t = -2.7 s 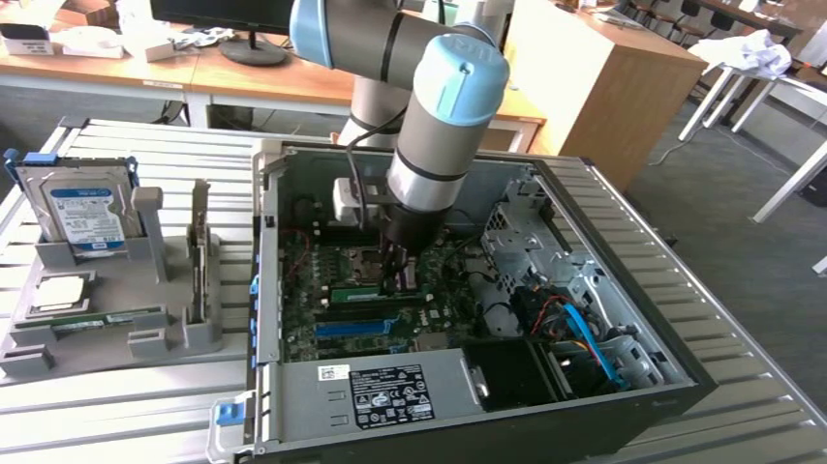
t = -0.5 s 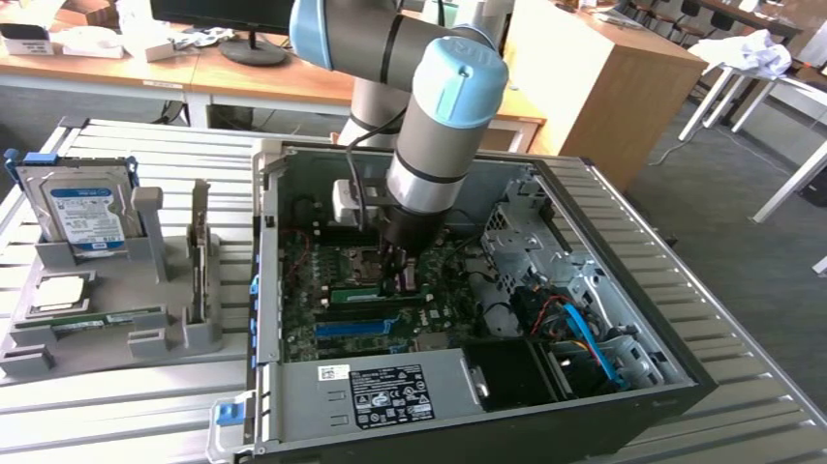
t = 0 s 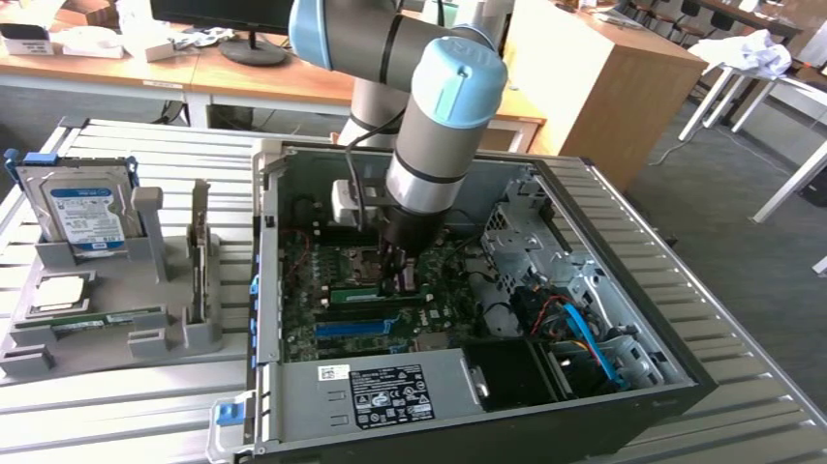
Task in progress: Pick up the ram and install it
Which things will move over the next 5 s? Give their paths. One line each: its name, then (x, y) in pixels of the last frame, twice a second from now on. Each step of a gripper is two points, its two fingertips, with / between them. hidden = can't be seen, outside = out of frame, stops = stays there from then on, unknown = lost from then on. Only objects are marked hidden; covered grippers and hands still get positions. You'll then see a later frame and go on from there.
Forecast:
gripper: (383, 294)/(383, 295) (383, 294)/(383, 295) (383, 294)/(383, 295) (382, 294)/(383, 295) (382, 294)/(383, 295) (382, 294)/(382, 295) (382, 292)/(383, 298) (384, 285)/(385, 291) (386, 283)/(387, 288) (400, 285)/(401, 285) (415, 284)/(415, 285)

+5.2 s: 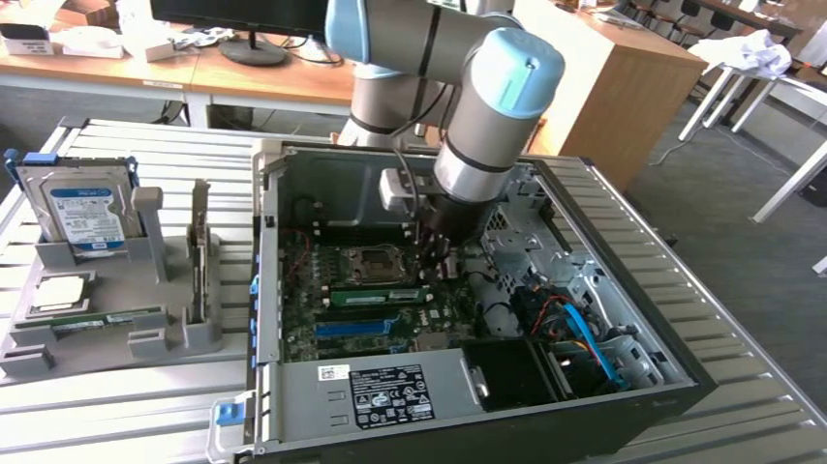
gripper: (419, 284)/(419, 284) (429, 283)/(430, 283) (439, 282)/(439, 282) (447, 280)/(447, 281) (452, 278)/(452, 279) (457, 274)/(457, 275) (460, 269)/(460, 270) stops

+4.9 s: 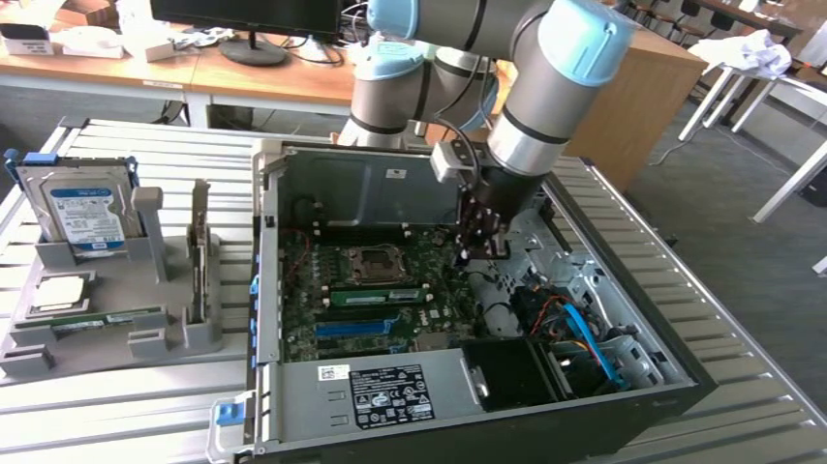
gripper: (458, 264)/(458, 265) (450, 267)/(450, 268) (440, 272)/(440, 273) (433, 277)/(433, 277) (431, 281)/(431, 281) (429, 284)/(429, 285) stops

